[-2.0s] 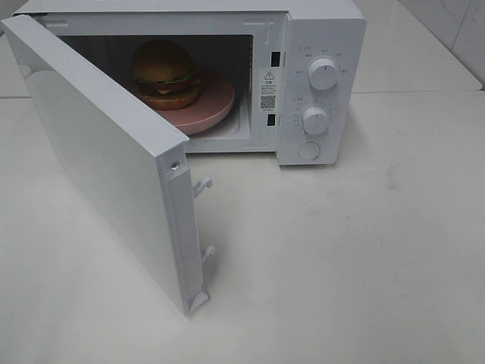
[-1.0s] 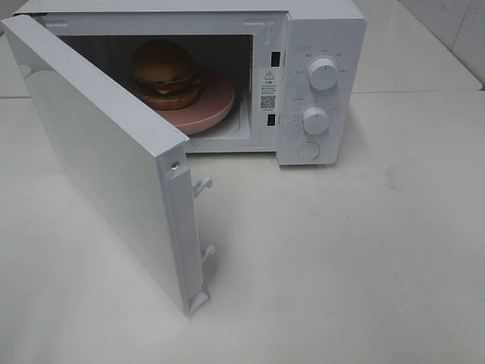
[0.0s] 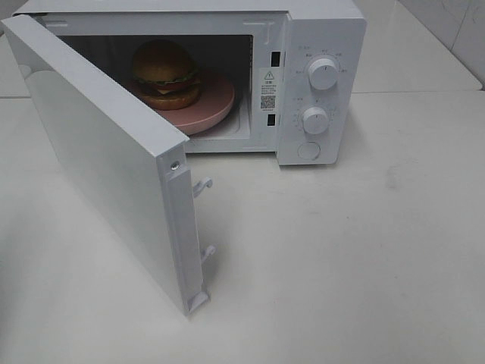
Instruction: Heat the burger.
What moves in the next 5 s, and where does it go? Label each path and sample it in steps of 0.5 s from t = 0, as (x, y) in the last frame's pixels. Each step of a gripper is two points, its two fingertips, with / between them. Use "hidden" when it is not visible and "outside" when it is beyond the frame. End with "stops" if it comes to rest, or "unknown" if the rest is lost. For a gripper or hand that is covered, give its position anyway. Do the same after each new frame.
white microwave door: (105, 155) (105, 155) (105, 155) (112, 151) (134, 133) (155, 109) (157, 95) stops
left gripper: outside outside outside (45, 109)/(48, 115) (102, 96)/(106, 102) (155, 73)/(159, 78) (198, 58)/(202, 62) (233, 63)/(238, 66) (233, 74)/(238, 77) (261, 149)/(266, 152) (211, 190)/(216, 191)

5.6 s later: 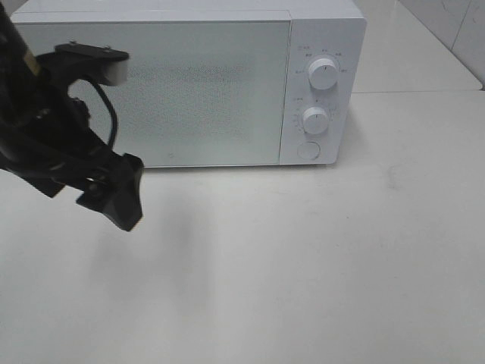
left gripper: (127, 225)/(133, 224) (9, 171)/(14, 169) outside outside outside outside outside outside outside outside outside

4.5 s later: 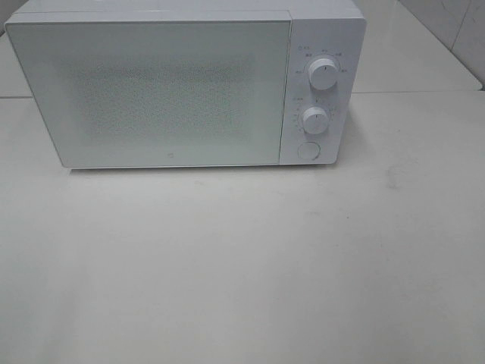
right gripper: outside outside outside (452, 93)/(482, 91) (408, 113)/(474, 112) (358, 143)/(428, 140) (329, 154)/(402, 151) (306, 140)/(378, 137) (291, 127)/(360, 124) (291, 117)/(352, 115) (289, 119)/(349, 117)

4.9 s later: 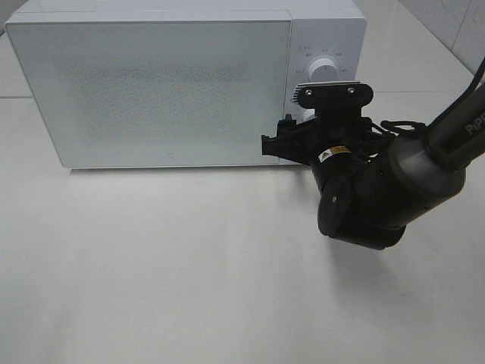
right gripper: (289, 119)/(349, 117) (289, 120)/(349, 118) (289, 121)/(349, 118) (298, 121)/(335, 119) (301, 121)/(329, 120) (301, 121)/(329, 120) (301, 120)/(329, 120) (302, 120)/(329, 120) (303, 117)/(327, 123) (305, 114)/(325, 127) (307, 110)/(322, 131)

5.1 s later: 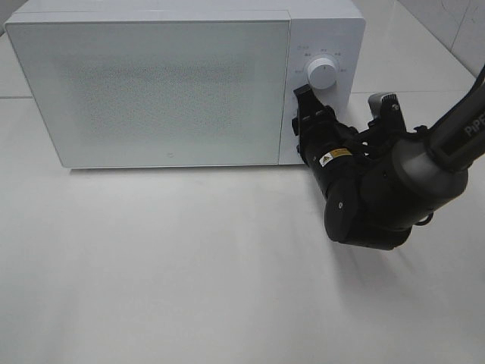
right gripper: (308, 109)/(321, 132) (317, 107)/(313, 134) (320, 108)/(310, 134) (321, 107)/(309, 134) (322, 107)/(310, 137) (335, 108)/(320, 156) (328, 114)/(321, 170) (313, 158)/(317, 185) (299, 205)/(312, 200) (315, 248)/(334, 225) (394, 285)/(408, 271)

